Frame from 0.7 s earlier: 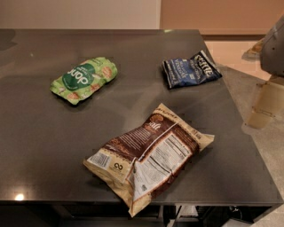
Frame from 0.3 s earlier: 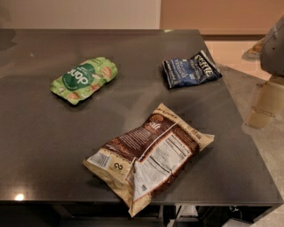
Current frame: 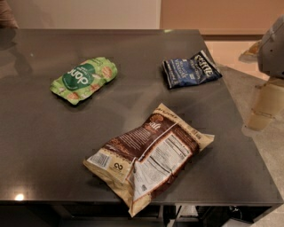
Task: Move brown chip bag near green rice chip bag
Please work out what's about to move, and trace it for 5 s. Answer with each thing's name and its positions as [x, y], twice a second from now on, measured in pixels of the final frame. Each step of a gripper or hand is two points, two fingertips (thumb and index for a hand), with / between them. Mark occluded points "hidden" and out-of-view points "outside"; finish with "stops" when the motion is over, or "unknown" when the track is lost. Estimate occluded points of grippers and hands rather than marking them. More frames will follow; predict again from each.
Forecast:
brown chip bag: [147, 156] [147, 156] [147, 156] [147, 156] [147, 155] [147, 154] [149, 151] [148, 146] [132, 132] [114, 116] [101, 102]
robot gripper: [249, 134]/[240, 59] [234, 144]/[214, 71] [218, 154]/[193, 84] [204, 161]/[177, 96] [193, 163]/[169, 106] [183, 166]/[161, 115] [176, 153]/[162, 121] [169, 134]/[163, 120] [153, 117]/[149, 104] [136, 102]/[133, 90] [121, 90]/[121, 78]
human hand: outside [37, 23]/[39, 28] [90, 21]/[89, 26] [142, 19]/[139, 23] outside outside outside outside outside outside outside

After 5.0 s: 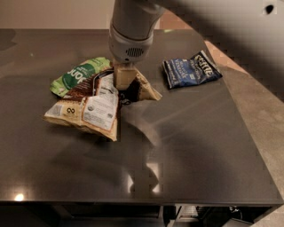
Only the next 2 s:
brown chip bag: [101, 102] [98, 93] [94, 85] [94, 81] [100, 89]
robot gripper: [121, 90]/[121, 78] [117, 82]/[117, 72] [114, 75]/[114, 65] [111, 73]/[113, 59] [112, 83]/[116, 51]

